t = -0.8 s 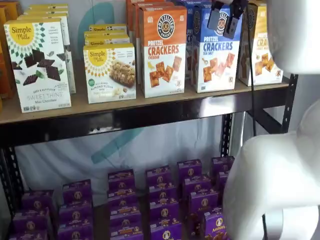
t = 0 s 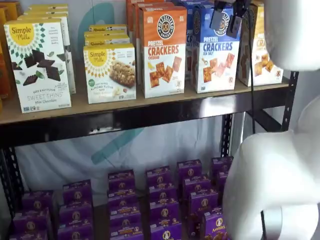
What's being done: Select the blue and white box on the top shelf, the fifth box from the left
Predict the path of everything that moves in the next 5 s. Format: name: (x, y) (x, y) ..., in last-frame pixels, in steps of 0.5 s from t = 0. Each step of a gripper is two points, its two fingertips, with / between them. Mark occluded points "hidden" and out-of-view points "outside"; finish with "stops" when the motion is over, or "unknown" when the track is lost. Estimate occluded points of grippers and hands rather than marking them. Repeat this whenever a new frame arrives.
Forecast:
black two-finger gripper: (214, 28)/(231, 37) (214, 20)/(229, 27) (214, 12)/(226, 17) (214, 8)/(223, 13) (213, 12)/(222, 19) (212, 13)/(221, 19) (213, 13)/(221, 19) (215, 15)/(223, 22) (216, 18)/(225, 26) (216, 20)/(224, 29) (215, 22)/(223, 33)

